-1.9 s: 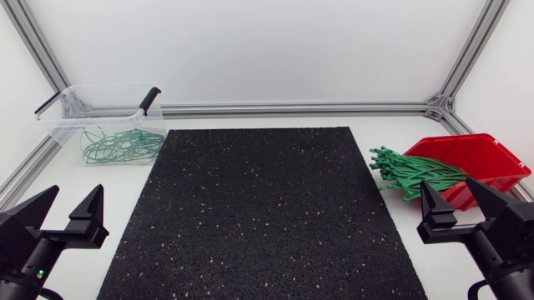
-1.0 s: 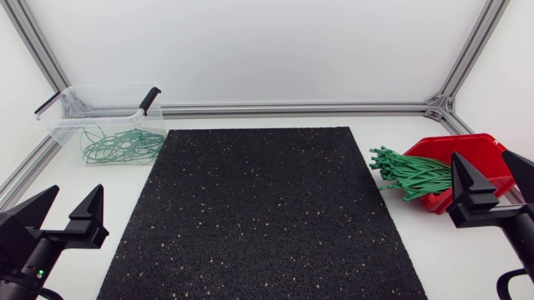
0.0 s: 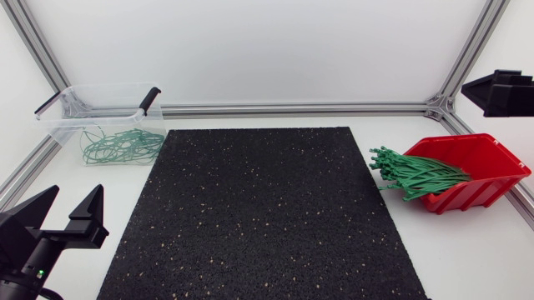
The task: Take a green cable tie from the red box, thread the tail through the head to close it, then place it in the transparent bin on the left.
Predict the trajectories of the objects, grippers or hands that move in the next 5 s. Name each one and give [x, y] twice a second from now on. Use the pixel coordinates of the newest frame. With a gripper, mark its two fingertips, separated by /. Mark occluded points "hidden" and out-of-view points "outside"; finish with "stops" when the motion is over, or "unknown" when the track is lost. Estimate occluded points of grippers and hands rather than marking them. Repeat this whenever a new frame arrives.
green cable tie: [432, 181] [432, 181] [432, 181] [432, 181] [432, 181] [432, 181] [432, 181] [435, 184] [442, 187] [452, 183] [462, 176]
robot's right gripper: [456, 90]/[505, 90] [441, 110]/[471, 105] [450, 164]/[458, 136] [451, 190]/[441, 158] [434, 208]/[426, 180] [426, 207]/[421, 188] [422, 202]/[419, 187] [420, 202]/[418, 194] [421, 200]/[421, 199] [423, 193]/[423, 193] [426, 174]/[426, 174]

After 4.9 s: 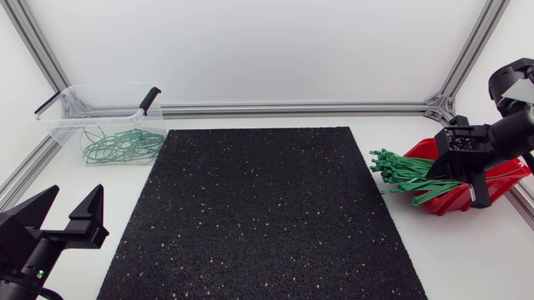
green cable tie: [461, 178] [466, 167] [438, 170] [406, 188] [368, 223] [336, 221] [326, 216] [315, 211] [308, 194] [297, 175] [288, 169]
robot's left gripper: [60, 187]/[107, 187] [60, 187]/[107, 187] [60, 187]/[107, 187] [60, 187]/[107, 187] [60, 187]/[107, 187] [64, 187]/[111, 187] [68, 186]/[114, 187] [72, 184]/[116, 186] [83, 167]/[126, 168] [120, 159]/[164, 163] [174, 156]/[217, 166]
robot's right gripper: [425, 180]/[425, 180] [423, 157]/[423, 157] [400, 123]/[400, 123] [360, 161]/[360, 161] [312, 201]/[312, 201] [300, 169]/[300, 169] [297, 169]/[297, 169] [282, 161]/[282, 161] [283, 137]/[283, 137] [289, 102]/[289, 102] [286, 102]/[286, 102]

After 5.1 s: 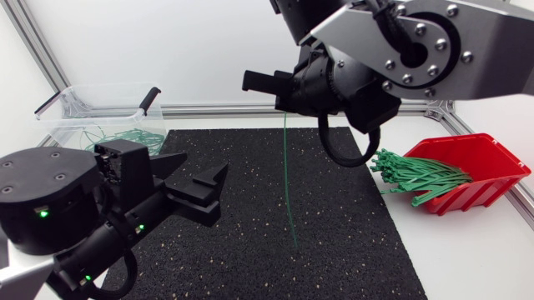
green cable tie: [286, 168] [282, 170] [278, 172] [273, 174] [265, 175] [254, 173] [243, 174] [243, 174] [243, 175] [248, 188] [253, 196]
robot's left gripper: [187, 157]/[230, 168] [232, 164]/[275, 177] [247, 163]/[288, 176] [246, 155]/[284, 167] [242, 148]/[277, 157] [248, 151]/[262, 155] [256, 154]/[257, 154] [254, 152]/[254, 152] [252, 163]/[253, 163] [258, 177]/[258, 177] [267, 179]/[268, 179]
robot's right gripper: [285, 102]/[285, 102] [279, 108]/[279, 108] [274, 105]/[274, 105] [273, 112]/[273, 112] [263, 116]/[263, 116] [264, 118]/[264, 118] [259, 117]/[259, 117] [247, 96]/[270, 103] [276, 78]/[302, 94] [281, 105]/[296, 111] [264, 154]/[273, 139]

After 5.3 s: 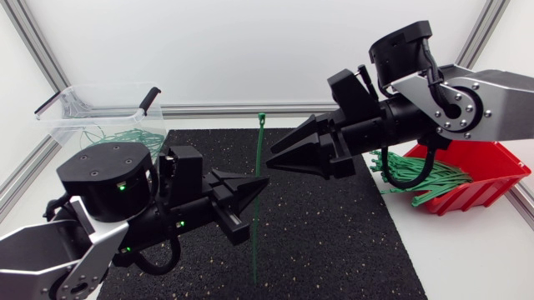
green cable tie: [256, 196] [260, 200] [260, 202] [262, 203] [269, 195] [273, 190] [263, 200] [252, 211] [246, 216] [246, 215] [248, 220]
robot's left gripper: [269, 182]/[269, 182] [274, 188]/[274, 189] [274, 189]/[274, 189] [269, 191]/[271, 193] [231, 166]/[245, 175] [223, 150]/[231, 151] [227, 144]/[225, 142] [229, 145]/[227, 143] [251, 155]/[251, 156] [254, 151]/[255, 152] [257, 145]/[258, 146]
robot's right gripper: [263, 166]/[268, 151] [255, 176]/[259, 161] [256, 180]/[256, 177] [255, 181]/[255, 181] [276, 170]/[276, 170] [262, 183]/[262, 183] [248, 194]/[248, 194] [240, 189]/[240, 189] [241, 186]/[241, 186] [241, 189]/[241, 189] [243, 193]/[243, 193]

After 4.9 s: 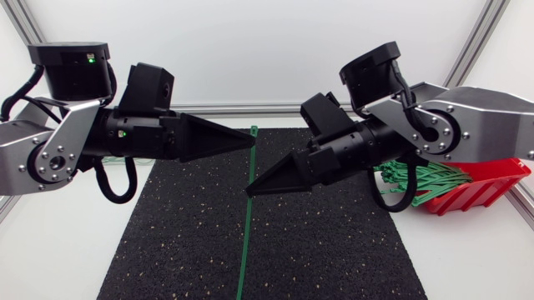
green cable tie: [248, 220] [248, 220] [248, 219] [248, 219] [249, 219] [249, 220] [249, 219] [248, 220] [243, 221] [219, 220] [207, 210]
robot's left gripper: [255, 144]/[256, 145] [260, 146]/[260, 147] [260, 146]/[260, 147] [259, 147]/[260, 147] [257, 146]/[257, 146] [257, 146]/[257, 146] [257, 146]/[258, 147] [258, 147]/[259, 147] [257, 152]/[257, 152] [227, 149]/[227, 149] [206, 128]/[206, 128]
robot's right gripper: [243, 193]/[243, 193] [244, 192]/[244, 192] [244, 192]/[244, 192] [244, 192]/[244, 192] [245, 193]/[245, 193] [245, 192]/[245, 192] [244, 193]/[244, 193] [244, 192]/[244, 192] [244, 191]/[245, 191] [273, 218]/[287, 193] [293, 249]/[299, 206]

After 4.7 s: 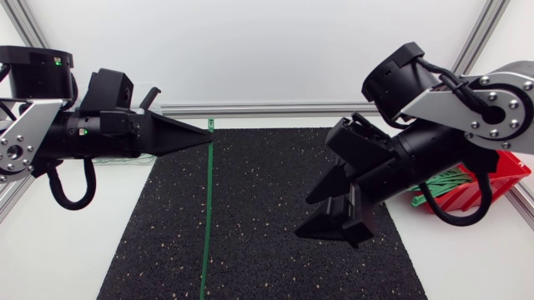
green cable tie: [209, 216] [206, 207] [207, 202] [208, 202] [209, 203] [212, 204] [213, 205] stops
robot's left gripper: [214, 140]/[214, 140] [208, 122]/[208, 122] [209, 117]/[209, 117] [211, 116]/[211, 116] [216, 120]/[216, 120] [220, 121]/[220, 121] [221, 121]/[221, 121] [221, 120]/[221, 120] [222, 121]/[222, 121] stops
robot's right gripper: [293, 238]/[305, 203] [287, 243]/[290, 199] [274, 244]/[276, 196] [273, 238]/[264, 188] [260, 211]/[241, 179] [233, 232]/[208, 211] [215, 253]/[189, 237] [219, 267]/[193, 256] [215, 266]/[199, 259] [211, 266]/[204, 263] [209, 271]/[204, 269]

